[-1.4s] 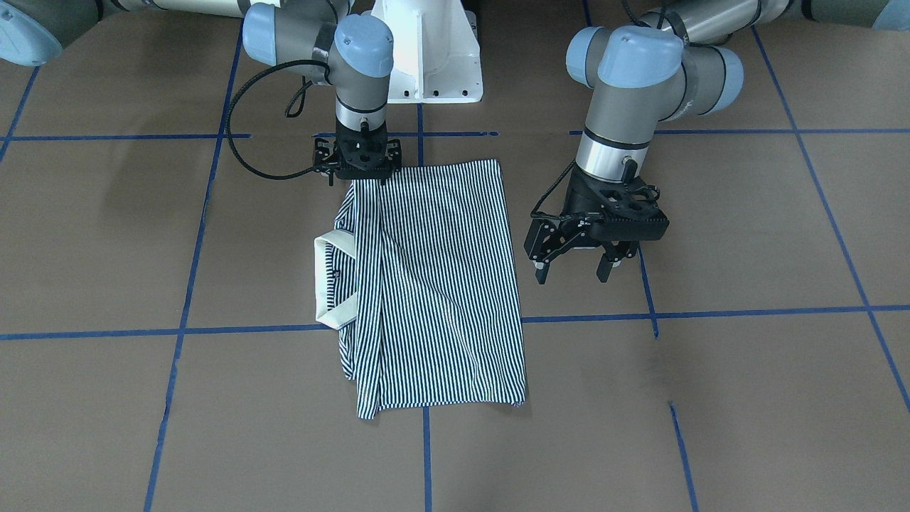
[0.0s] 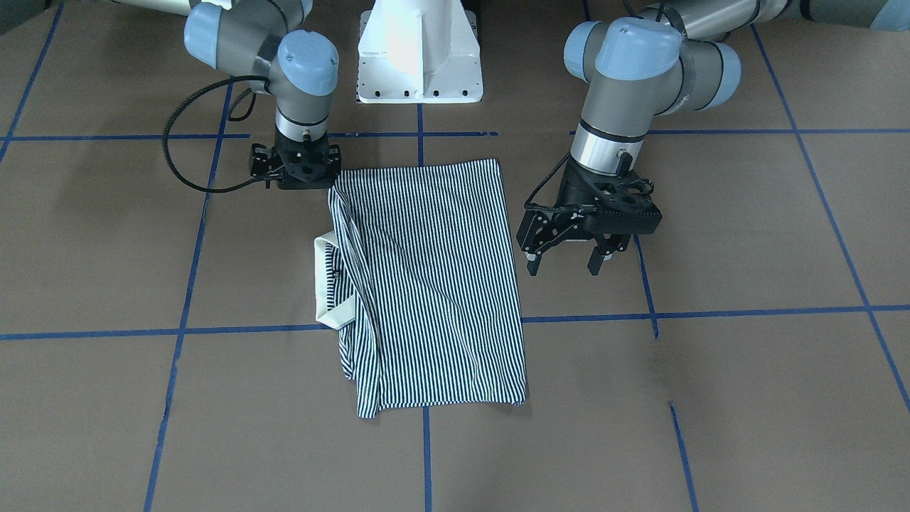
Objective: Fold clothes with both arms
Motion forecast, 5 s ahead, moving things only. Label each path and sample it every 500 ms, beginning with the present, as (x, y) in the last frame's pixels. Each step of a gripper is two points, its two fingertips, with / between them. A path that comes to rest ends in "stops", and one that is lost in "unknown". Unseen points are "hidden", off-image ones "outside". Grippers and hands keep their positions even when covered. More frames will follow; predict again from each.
striped shirt with white collar: (425, 284) (425, 284) (425, 284) (425, 284) (418, 284) (409, 284) (400, 283) stops
robot's left gripper: (589, 274)/(533, 273) (589, 273)/(533, 273) (590, 275)/(534, 274) (591, 276)/(535, 275) (590, 275)/(534, 274) (586, 271)/(530, 270) (585, 270)/(529, 269) (584, 266)/(528, 264) (581, 254)/(522, 247) (579, 247)/(520, 240) (578, 247)/(519, 239)
robot's right gripper: (319, 184)/(272, 186) (309, 188)/(259, 191) (357, 231)/(307, 238) (360, 237)/(311, 245) (353, 237)/(305, 244) (319, 244)/(268, 251) (264, 251)/(209, 261) (318, 299)/(262, 312) (349, 329)/(294, 344) (362, 328)/(309, 343) (358, 327)/(307, 341)

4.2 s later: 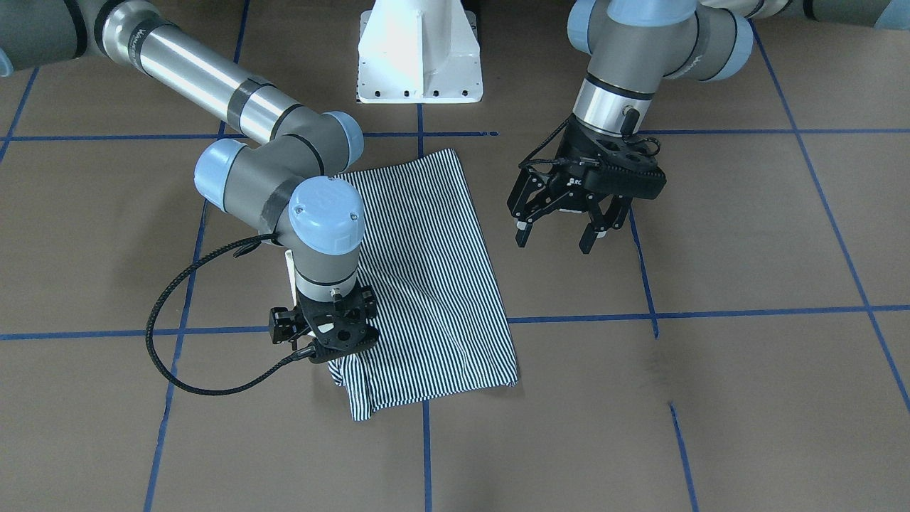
robot's left gripper: (580, 249)/(520, 242) (579, 247)/(519, 239) (578, 246)/(518, 238) (578, 245)/(518, 237) (577, 244)/(518, 236) (580, 246)/(521, 238) (582, 247)/(524, 239) (582, 248)/(524, 240) (580, 246)/(522, 238) (563, 228)/(510, 225) (511, 179)/(469, 190)
robot's right gripper: (355, 330)/(301, 346) (361, 327)/(309, 342) (357, 327)/(306, 342) (313, 353)/(258, 369) (235, 392)/(171, 412) (303, 392)/(241, 412) (363, 393)/(306, 412) (350, 392)/(294, 409) (311, 406)/(253, 425) (323, 384)/(264, 403) (306, 307)/(246, 321)

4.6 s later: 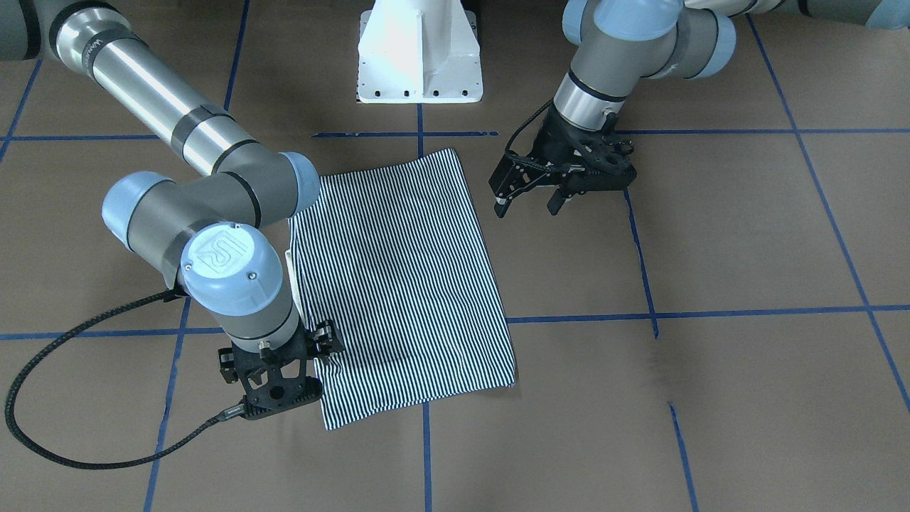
robot's left gripper: (549, 215)/(500, 216) (503, 168)/(463, 182) (482, 151)/(447, 169) (470, 149)/(438, 168) (463, 151)/(434, 169) (458, 157)/(439, 169) (450, 163)/(449, 163) (463, 152)/(462, 152) stops
robot's right gripper: (324, 364)/(263, 383) (297, 292)/(238, 305) (289, 274)/(229, 283) (291, 273)/(232, 281) (290, 274)/(231, 281) (289, 274)/(231, 281) (289, 273)/(231, 280) (311, 254)/(256, 252) (343, 201)/(300, 182) (368, 180)/(334, 157) (361, 188)/(329, 163)

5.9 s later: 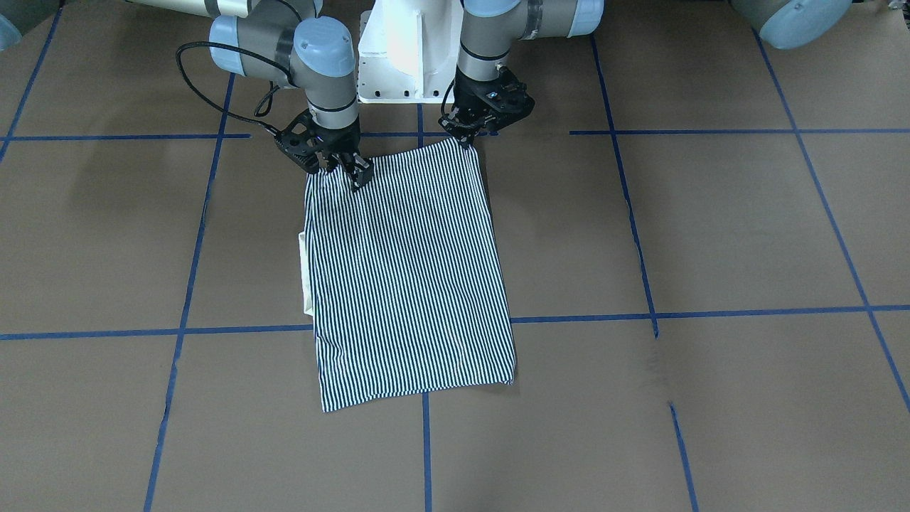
striped shirt with white collar: (407, 274) (405, 268) (411, 252) (417, 235) (420, 234) (420, 246) (421, 258) (421, 265) (422, 272) stops
robot's left gripper: (465, 147)/(465, 148) (466, 148)/(465, 148) (466, 144)/(465, 144) (467, 116)/(466, 117) (466, 103)/(465, 103) (482, 138)/(481, 139) (485, 180)/(484, 180) (540, 296)/(528, 303) (599, 328)/(556, 348) (660, 321)/(609, 331) (852, 316)/(787, 312)
robot's right gripper: (356, 189)/(333, 171) (352, 181)/(348, 178) (360, 176)/(358, 174) (372, 148)/(369, 146) (379, 129)/(377, 128) (373, 165)/(370, 164) (385, 205)/(383, 203) (378, 318)/(366, 308) (350, 384)/(304, 357) (281, 375)/(223, 361) (50, 344)/outside

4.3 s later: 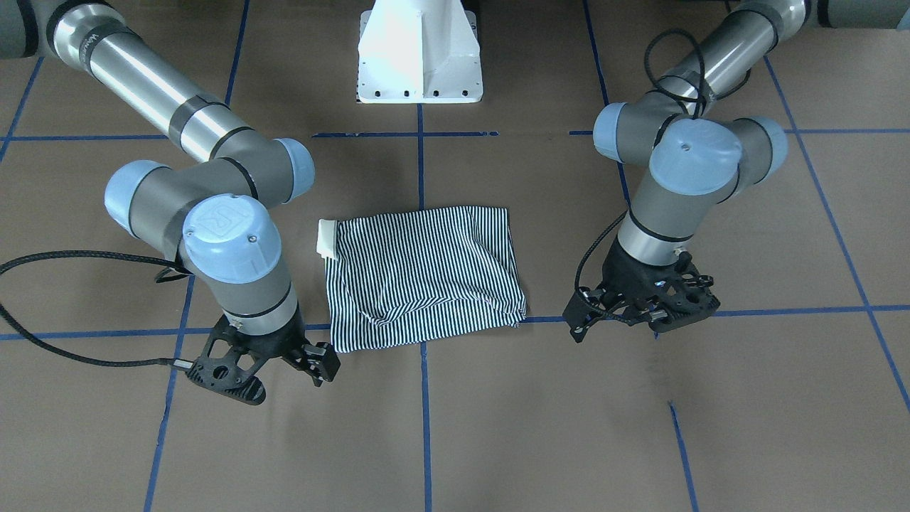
robot's left gripper: (625, 324)/(577, 338) (788, 319)/(728, 318) outside outside outside outside outside outside outside outside outside
robot's right gripper: (321, 380)/(267, 361) (125, 355)/(54, 354) outside outside outside outside outside outside stops

